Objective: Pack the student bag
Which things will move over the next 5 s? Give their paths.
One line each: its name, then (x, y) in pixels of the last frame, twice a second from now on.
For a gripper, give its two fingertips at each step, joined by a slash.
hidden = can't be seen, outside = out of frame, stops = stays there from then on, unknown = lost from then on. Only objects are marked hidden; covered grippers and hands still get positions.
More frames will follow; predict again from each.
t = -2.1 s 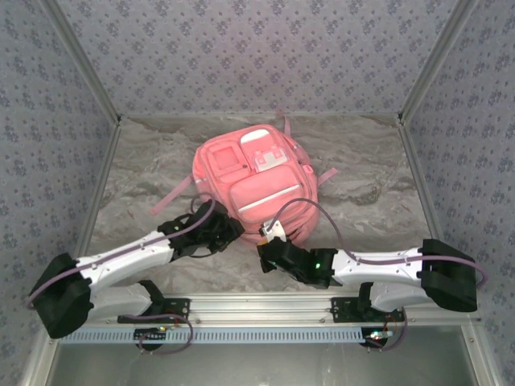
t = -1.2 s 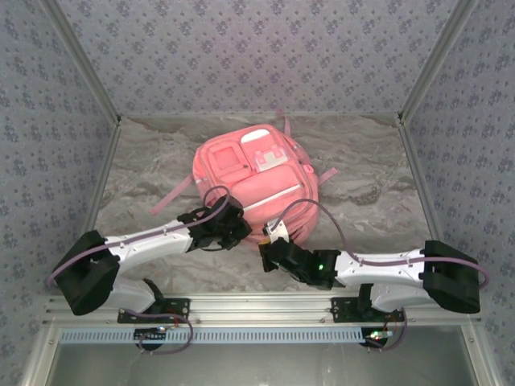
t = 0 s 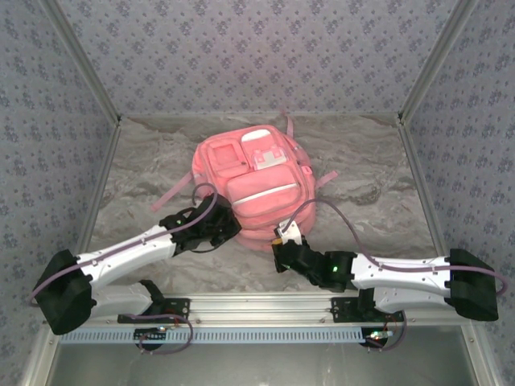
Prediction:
pink backpack: (256, 187) (253, 187) (249, 189) (243, 187) (242, 187) (242, 187) (242, 187) (241, 187) (239, 187) (236, 189) (233, 190)
robot's left gripper: (237, 226)/(237, 226) (226, 224)/(226, 224) (211, 221)/(211, 221) (189, 219)/(195, 212) (201, 239)/(209, 226) (211, 231)/(215, 225) (211, 230)/(211, 230) (204, 227)/(204, 227) (199, 225)/(199, 225) (195, 226)/(195, 226) (190, 227)/(190, 227)
robot's right gripper: (276, 243)/(276, 243) (277, 240)/(277, 240) (274, 237)/(274, 237) (247, 235)/(247, 235) (244, 235)/(244, 235) (245, 237)/(245, 237) (251, 239)/(251, 239) (253, 236)/(253, 236) (257, 234)/(257, 234) (266, 234)/(266, 234) (273, 226)/(273, 226)

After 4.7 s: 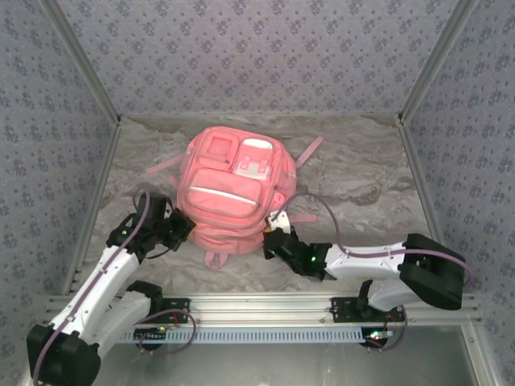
robot's left gripper: (193, 226)/(193, 226) (187, 227)/(187, 227) (173, 212)/(179, 204) (194, 239)/(200, 226) (203, 235)/(208, 225) (204, 228)/(204, 228) (200, 227)/(200, 227) (195, 226)/(195, 226) (194, 225)/(194, 225) (212, 232)/(212, 232) (262, 233)/(262, 233)
robot's right gripper: (268, 230)/(268, 230) (270, 227)/(270, 227) (250, 226)/(250, 226) (248, 227)/(248, 227) (248, 228)/(248, 228) (252, 229)/(252, 229) (257, 221)/(257, 221) (263, 218)/(263, 218) (274, 212)/(274, 212) (280, 210)/(290, 208) (316, 198)/(334, 199)

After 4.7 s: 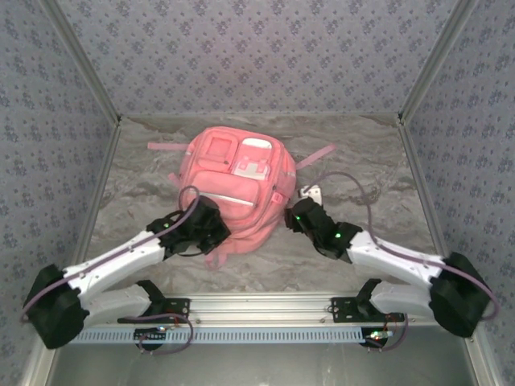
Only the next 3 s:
pink backpack: (236, 190) (250, 193) (264, 196) stops
robot's left gripper: (228, 234)/(228, 234) (276, 237)/(276, 237) (266, 235)/(292, 234) (178, 175)/(209, 185) (145, 193)/(172, 192) (149, 184)/(175, 182) (148, 184)/(175, 182)
robot's right gripper: (290, 209)/(307, 208) (321, 198)/(339, 200) (322, 194)/(354, 196) (311, 185)/(342, 180) (359, 186)/(389, 192) (342, 176)/(369, 178) (342, 182)/(369, 183)

